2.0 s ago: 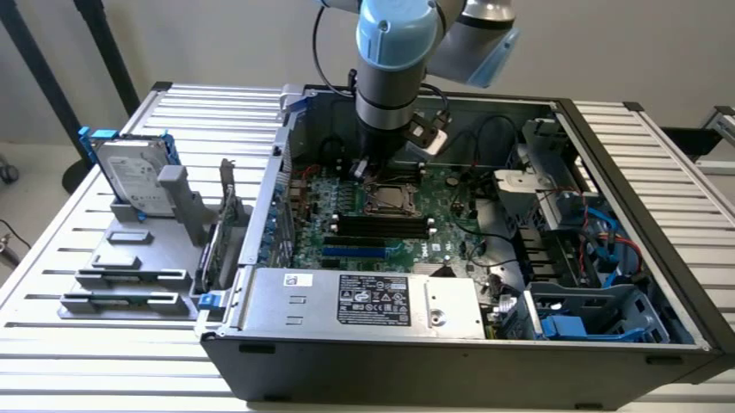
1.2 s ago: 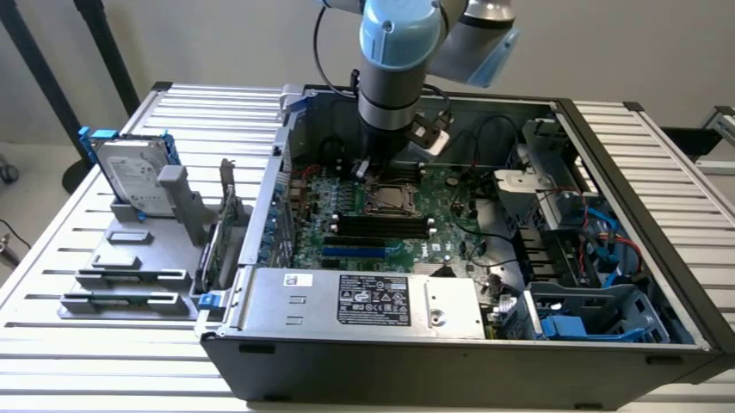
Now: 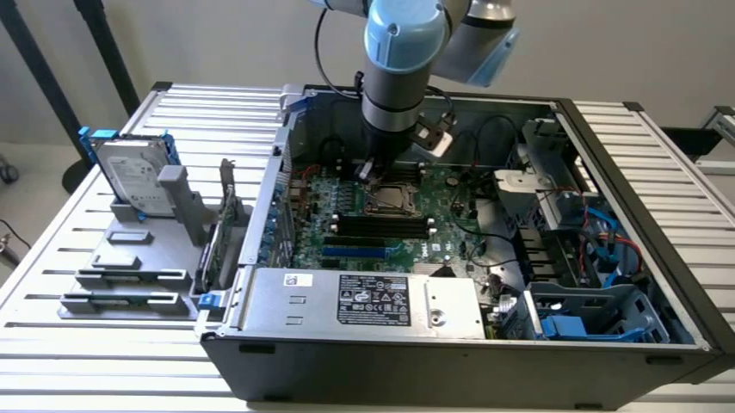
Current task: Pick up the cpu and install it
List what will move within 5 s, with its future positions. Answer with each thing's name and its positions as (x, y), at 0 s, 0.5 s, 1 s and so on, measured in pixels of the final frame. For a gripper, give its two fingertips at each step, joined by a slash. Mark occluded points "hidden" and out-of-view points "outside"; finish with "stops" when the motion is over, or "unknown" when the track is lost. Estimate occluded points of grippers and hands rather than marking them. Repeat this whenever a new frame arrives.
gripper: (380, 179)/(380, 179) (382, 180)/(382, 179) (384, 180)/(385, 180) (387, 180)/(387, 180) (390, 181)/(390, 180) (394, 181)/(394, 180) stops

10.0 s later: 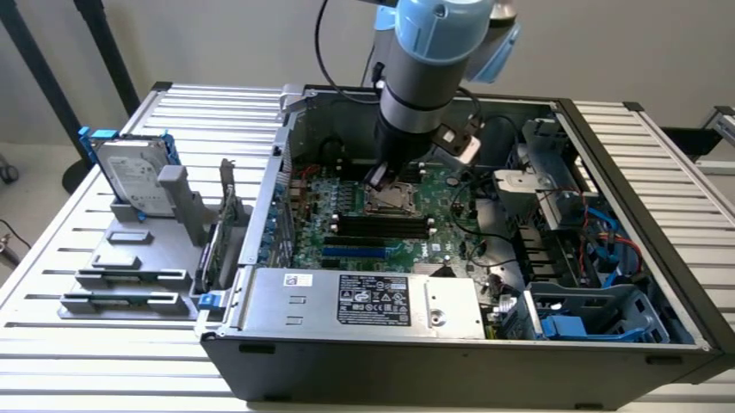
metal CPU socket lever: (374, 185) (373, 186) (371, 188) (369, 190) (367, 192) (366, 194) stops
gripper: (388, 184)/(389, 184) (385, 188)/(386, 187) (382, 191)/(382, 191) (377, 194)/(377, 194) (374, 195)/(374, 195) (372, 197)/(372, 197) (369, 198)/(370, 198) (365, 199)/(365, 198) (364, 201)/(364, 201) stops

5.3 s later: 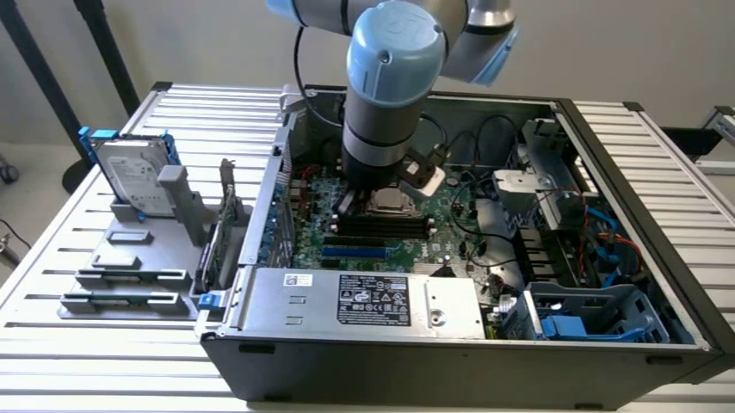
gripper: (362, 207)/(362, 207) (361, 208)/(361, 208) (361, 209)/(361, 209) (361, 209)/(361, 209) (360, 210)/(360, 209) (360, 209)/(360, 209) (358, 207)/(358, 206) (358, 201)/(358, 201) (357, 195)/(357, 195) (356, 190)/(356, 190) (355, 186)/(356, 186)

